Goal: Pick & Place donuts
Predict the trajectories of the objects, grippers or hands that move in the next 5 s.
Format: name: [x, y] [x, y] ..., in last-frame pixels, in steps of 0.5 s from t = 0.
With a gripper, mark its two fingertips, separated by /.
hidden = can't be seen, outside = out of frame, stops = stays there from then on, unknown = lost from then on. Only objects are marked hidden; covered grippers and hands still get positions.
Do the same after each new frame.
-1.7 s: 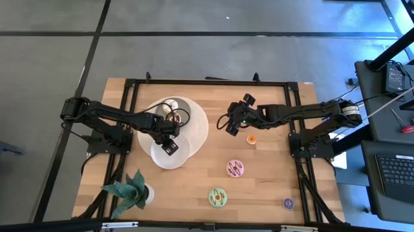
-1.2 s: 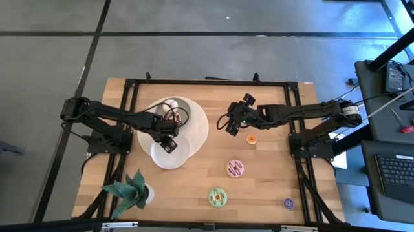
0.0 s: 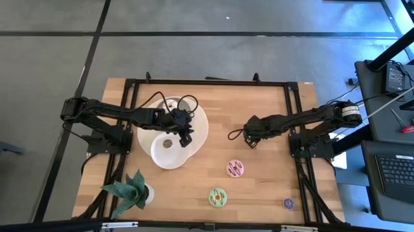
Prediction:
small orange donut: hidden hidden hidden hidden hidden hidden [210, 118] [209, 119] [209, 119] [205, 128] [199, 139]
robot's left gripper: [192, 127]/[193, 131] [191, 128]/[192, 131] [191, 128]/[193, 131] [192, 127]/[193, 131] [196, 124]/[198, 127] [205, 120]/[208, 126] [207, 118]/[210, 125] [208, 118]/[210, 124] [209, 119]/[209, 121] [206, 123]/[206, 123] [187, 147]/[188, 147]
robot's right gripper: [254, 135]/[259, 130] [251, 138]/[256, 133] [253, 138]/[256, 136] [249, 133]/[249, 133] [221, 124]/[221, 124] [215, 116]/[215, 115] [212, 117]/[212, 116] [211, 118]/[211, 118] [211, 119]/[211, 118] [211, 123]/[213, 117] [218, 129]/[220, 122]

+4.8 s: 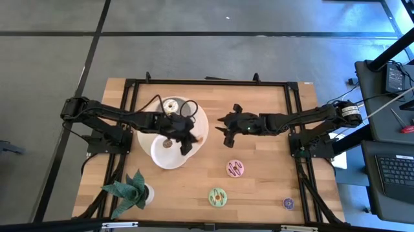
robot's left gripper: [198, 140]/[198, 140] [177, 151]/[177, 151] [176, 156]/[176, 156] [178, 157]/[179, 158] [179, 156]/[179, 157] [179, 155]/[180, 156] stops

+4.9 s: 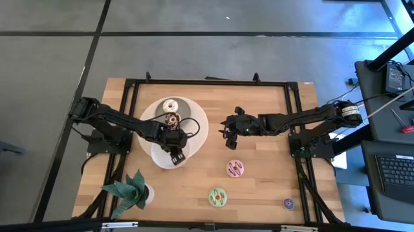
pink striped donut: [235, 168] [235, 168] [235, 168] [235, 168] [235, 168] [235, 168] [235, 168] [235, 168] [235, 168] [230, 156] [226, 145]
robot's left gripper: [178, 150]/[180, 154] [181, 155]/[182, 159] [180, 156]/[182, 159] [177, 153]/[179, 156] [176, 152]/[180, 158] [172, 148]/[177, 154] [178, 142]/[183, 149] [186, 128]/[191, 135] stops
robot's right gripper: [219, 131]/[221, 124] [219, 131]/[221, 124] [219, 131]/[221, 124] [219, 131]/[221, 124] [219, 131]/[221, 124] [219, 131]/[221, 124] [220, 132]/[222, 126] [238, 157]/[238, 151] [236, 167]/[236, 161] [235, 165]/[236, 162] [226, 149]/[226, 148]

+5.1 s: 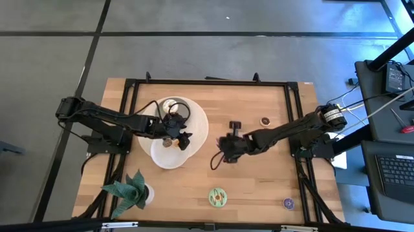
pink striped donut: [225, 142] [212, 127] [207, 125] [205, 125] [200, 123] [193, 116] [186, 111] [182, 110] stops
robot's left gripper: [187, 127]/[192, 134] [195, 125]/[200, 131] [197, 121]/[202, 127] [197, 122]/[202, 128] [199, 124]/[200, 125] [194, 121]/[194, 122] [185, 110]/[185, 110] [181, 111]/[182, 111] stops
robot's right gripper: [222, 140]/[222, 139] [213, 122]/[213, 121] [207, 121]/[208, 120] [206, 122]/[206, 121] [206, 122]/[206, 121] [215, 123]/[218, 116] [222, 125]/[224, 118] stops

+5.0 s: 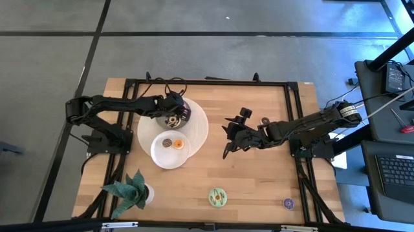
robot's left gripper: [180, 108]/[184, 110] [176, 107]/[180, 109] [172, 108]/[176, 109] [172, 107]/[177, 109] [170, 103]/[178, 107] [178, 100]/[185, 105] [198, 120]/[201, 129] [199, 125]/[202, 134] [199, 127]/[202, 135] [199, 126]/[202, 135] [199, 118]/[204, 125]
robot's right gripper: [223, 126]/[226, 119] [224, 126]/[227, 119] [224, 126]/[227, 119] [224, 126]/[227, 119] [224, 126]/[227, 119] [248, 125]/[252, 119] [260, 118]/[265, 113] [265, 117]/[270, 114] [265, 122]/[270, 119] [267, 120]/[267, 120] [239, 113]/[239, 113]

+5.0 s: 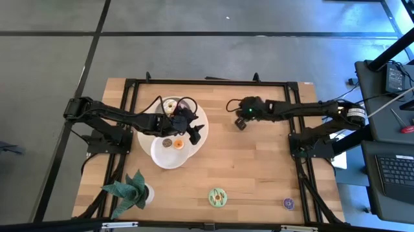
small chocolate donut: hidden [219, 112] [216, 112] [215, 112] [215, 113] [207, 122] [198, 131] hidden hidden hidden hidden
robot's left gripper: [199, 118]/[204, 125] [203, 114]/[208, 121] [212, 116]/[216, 124] [212, 112]/[216, 119] [213, 114]/[215, 117] [214, 116]/[214, 116] [206, 119]/[206, 119] [179, 150]/[179, 150] [170, 153]/[170, 153] [174, 158]/[174, 158] [173, 158]/[173, 158]
robot's right gripper: [239, 113]/[239, 113] [220, 111]/[221, 110] [217, 111]/[217, 110] [216, 112]/[216, 111] [216, 112]/[216, 111] [215, 113]/[216, 112] [216, 115]/[220, 108] [220, 118]/[224, 109] stops

